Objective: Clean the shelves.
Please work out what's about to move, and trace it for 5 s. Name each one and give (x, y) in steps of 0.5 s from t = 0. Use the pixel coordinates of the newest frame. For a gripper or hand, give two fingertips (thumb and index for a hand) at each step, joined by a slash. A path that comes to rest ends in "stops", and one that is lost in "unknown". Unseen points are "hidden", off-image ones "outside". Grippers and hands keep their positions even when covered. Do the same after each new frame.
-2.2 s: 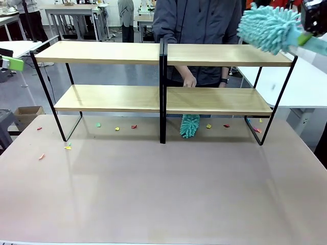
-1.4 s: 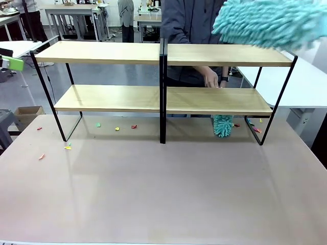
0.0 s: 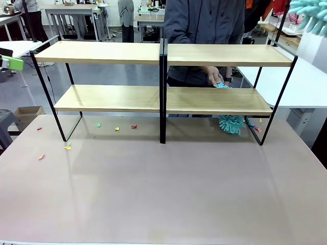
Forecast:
turquoise microfiber duster: (313, 14) (308, 20) (307, 20) (288, 82) (269, 143) (257, 181) (256, 184) (255, 187) stops
turquoise microfiber duster: (227, 106) (217, 105) (239, 104) (224, 99) (208, 93) (199, 90) hidden hidden hidden hidden (159, 108)
red paper scrap: (245, 121) (247, 122) hidden hidden hidden (253, 125) stops
hand on the left: (223, 81)/(219, 84) (216, 82)/(212, 86) (229, 82)/(226, 86) (212, 82)/(209, 86) (195, 82)/(193, 86) (180, 87)/(177, 91) (167, 99)/(164, 103) (154, 111)/(151, 115) (155, 107)/(152, 111) (155, 102)/(152, 106) (157, 99)/(154, 103)
hand on the right: (222, 97)/(224, 102) (222, 97)/(224, 103) (222, 97)/(224, 102) (222, 97)/(224, 102) (221, 98)/(223, 103) (219, 101)/(221, 105) (212, 108)/(215, 111) (206, 114)/(209, 117) (211, 110)/(214, 114) (216, 106)/(219, 112) (220, 104)/(222, 110)
robot's left gripper: (22, 67)/(13, 55) (22, 67)/(13, 55) (22, 67)/(13, 55) (49, 81)/(61, 84) (46, 140)/(56, 158) (45, 139)/(53, 155) stops
robot's right gripper: outside outside outside outside outside (317, 194)/(317, 192) (322, 189)/(320, 179) outside outside outside outside

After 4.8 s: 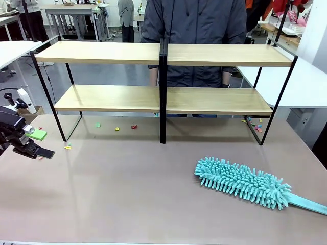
turquoise microfiber duster: (159, 109) (159, 107) (159, 106) (157, 106) (157, 105) (154, 103) (155, 102) (152, 93) (150, 95) (148, 97) (130, 107)
hand on the left: (156, 100)/(153, 104) (158, 97)/(155, 101) (158, 96)/(154, 99) (155, 95)/(151, 99) (154, 94)/(151, 97) (151, 87)/(147, 90) (151, 85)/(147, 88) (146, 68)/(144, 76) (145, 70)/(142, 75) (145, 72)/(141, 73) (134, 81)/(129, 82)

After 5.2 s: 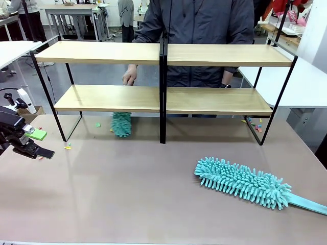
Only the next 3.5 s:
turquoise microfiber duster: (123, 111) (101, 107) (78, 104) (112, 102) (152, 105) hidden hidden hidden
green paper scrap: (98, 125) (89, 124) (79, 122) stops
hand on the left: (129, 85)/(125, 86) (117, 84)/(112, 85) (105, 84)/(100, 84) (125, 85)/(120, 86) (149, 86)/(144, 89) (152, 113)/(149, 116) (149, 113)/(146, 117) (153, 113)/(150, 117)
hand on the right: (220, 102)/(222, 108) (220, 102)/(222, 108) (220, 102)/(222, 108) (216, 106)/(216, 112) (211, 112)/(208, 116) (213, 113)/(215, 117) (214, 113)/(216, 117) (215, 113)/(218, 117)

